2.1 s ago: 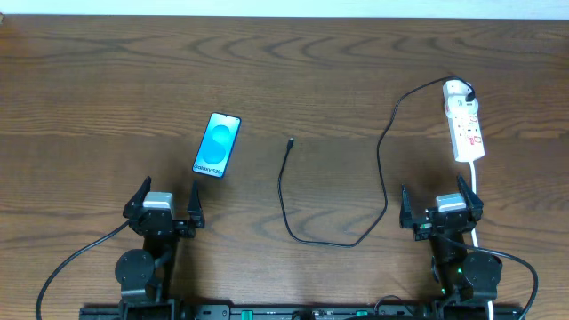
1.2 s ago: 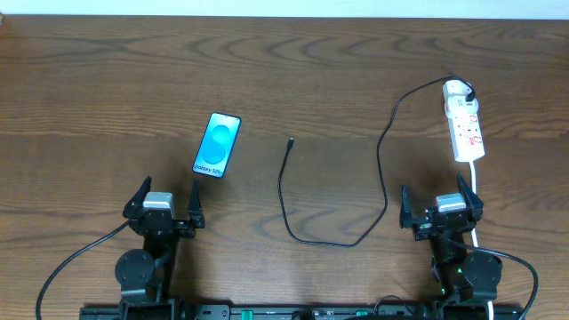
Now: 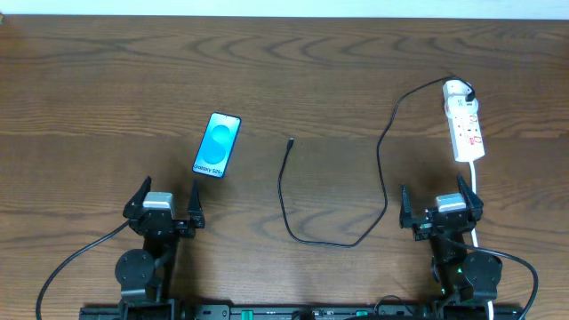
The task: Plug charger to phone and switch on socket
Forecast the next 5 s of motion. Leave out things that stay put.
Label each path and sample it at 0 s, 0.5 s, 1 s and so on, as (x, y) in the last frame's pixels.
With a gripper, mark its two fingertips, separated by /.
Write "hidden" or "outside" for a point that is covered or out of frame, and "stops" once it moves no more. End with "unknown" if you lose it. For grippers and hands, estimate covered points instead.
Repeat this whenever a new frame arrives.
robot's left gripper: (152, 179)/(194, 182) (152, 179)/(194, 182) (152, 180)/(195, 182) (159, 181)/(200, 185) (158, 149)/(201, 156) (171, 118)/(211, 127) (169, 90)/(208, 95) (171, 79)/(209, 82) (173, 88)/(210, 89) (173, 88)/(210, 89) (174, 94)/(211, 95)

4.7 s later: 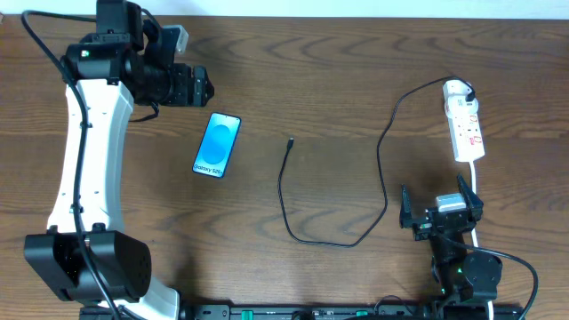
smartphone with blue screen: (217, 145) (217, 145) (217, 145) (217, 145) (217, 145) (217, 145) (215, 145) (216, 145) (220, 142) (221, 133) (223, 124)
robot's left gripper: (173, 90)/(211, 91) (173, 88)/(210, 90) (181, 97)/(216, 98) (197, 128)/(230, 131) (201, 141)/(234, 145) (201, 141)/(233, 145) (202, 142)/(231, 146) (201, 148)/(229, 151) (206, 142)/(234, 135) (212, 137)/(232, 117) (216, 129)/(230, 105)

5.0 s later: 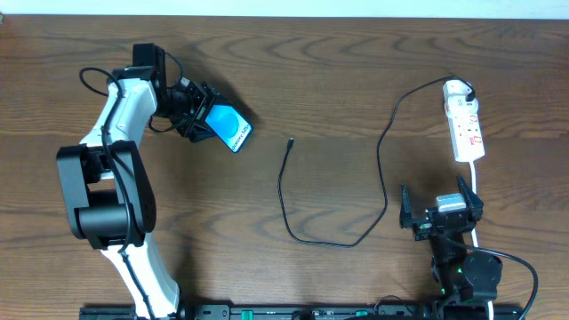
smartphone with blue screen: (223, 124) (222, 119) (219, 115) (218, 113) (225, 109) (232, 102) (236, 98) (236, 98) (245, 98) (253, 100) (260, 102)
robot's left gripper: (216, 129)/(230, 105) (221, 128)/(232, 102) (216, 126)/(224, 98) (217, 126)/(223, 97) (223, 123)/(227, 93) (234, 116)/(233, 83) (236, 115)/(233, 81) (235, 115)/(233, 82) (237, 115)/(235, 82) (249, 115)/(249, 81) (262, 119)/(263, 86)
robot's right gripper: (405, 187)/(455, 177) (405, 187)/(455, 177) (405, 186)/(455, 177) (400, 185)/(449, 175) (403, 157)/(451, 147) (385, 144)/(426, 134) (373, 139)/(410, 132) (352, 136)/(386, 127) (347, 131)/(379, 122) (346, 120)/(380, 114) (354, 114)/(388, 118)

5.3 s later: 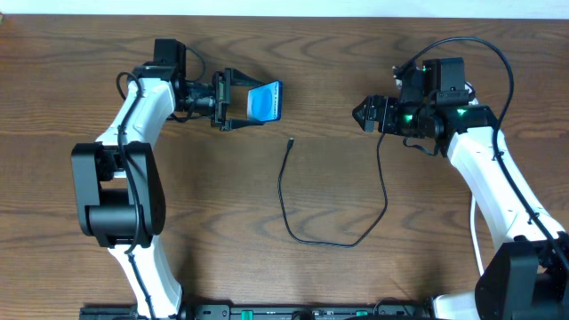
smartphone with blue screen: (264, 102) (254, 110) (251, 114) (265, 118) (266, 119) (272, 122) (276, 123) (280, 123) (302, 87) (289, 70) (278, 74)
robot's left gripper: (262, 120)/(263, 87) (251, 125)/(253, 94) (246, 126)/(250, 96) (256, 130)/(263, 100) (256, 130)/(263, 100) (264, 133)/(273, 104) (265, 134)/(275, 105) (271, 131)/(279, 106) (268, 91)/(275, 68) (273, 82)/(279, 61) (271, 70)/(275, 52)
robot's right gripper: (355, 113)/(389, 118) (322, 112)/(352, 113) (278, 116)/(302, 116) (264, 120)/(284, 120) (264, 120)/(280, 120) (267, 124)/(279, 123) (271, 123)/(277, 123) (281, 118)/(281, 118) (306, 81)/(306, 81) (295, 68)/(295, 68) (286, 71)/(286, 71)

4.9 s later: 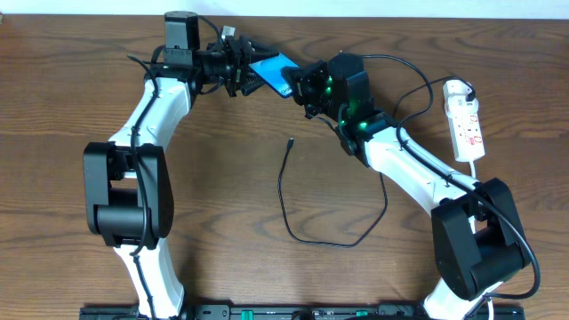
smartphone with blue screen: (277, 75) (283, 69) (278, 66) (276, 65) (272, 66) (249, 68) (263, 98) (285, 113) (287, 114) (283, 116) (259, 100)
robot's left gripper: (272, 72)/(276, 52) (270, 67)/(272, 52) (275, 61)/(276, 51) (278, 59)/(278, 56) (276, 58)/(276, 56) (253, 58)/(253, 57) (269, 92)/(269, 91) (294, 106)/(295, 106) (296, 109)/(296, 108) (297, 109)/(298, 108) (279, 96)/(280, 95)
robot's right gripper: (285, 72)/(285, 72) (289, 69)/(289, 69) (285, 65)/(285, 65) (281, 65)/(281, 65) (276, 55)/(278, 75) (291, 70)/(309, 82) (288, 110)/(303, 111) (300, 114)/(313, 115) (302, 110)/(315, 110) (295, 110)/(308, 110) (288, 116)/(302, 117)

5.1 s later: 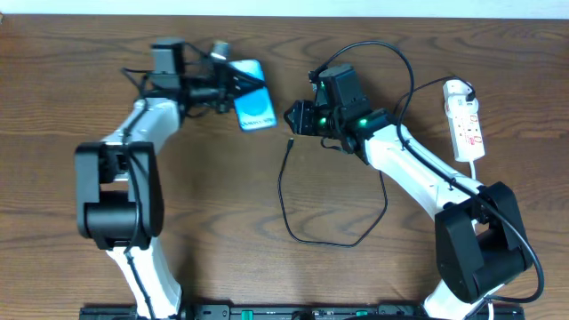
smartphone with blue screen: (252, 95) (217, 79) (189, 68) (189, 68) (189, 68) (189, 68) (189, 68) (193, 67) (202, 62) (212, 57) (212, 50)
black charging cable: (379, 167) (379, 167) (379, 167) (379, 167) (379, 167) (379, 167) (379, 166) (378, 164) (375, 160) (372, 156) (369, 151)
robot's left gripper: (266, 87)/(266, 86) (207, 56)/(207, 55) (196, 54)/(196, 53) (196, 54)/(196, 53) (196, 54)/(196, 53) (196, 54)/(196, 53) (196, 54)/(196, 53) (197, 51)/(197, 50) (202, 56)/(202, 56) (224, 44)/(224, 43) (222, 29)/(222, 28)
robot's right gripper: (286, 116)/(301, 118) (280, 128)/(290, 131) (284, 140)/(290, 143) (287, 144)/(295, 148) (284, 145)/(292, 149) (281, 147)/(288, 151) (284, 148)/(284, 148) (266, 135)/(266, 135) (244, 130)/(244, 130) (251, 118)/(251, 118) (249, 102)/(249, 102)

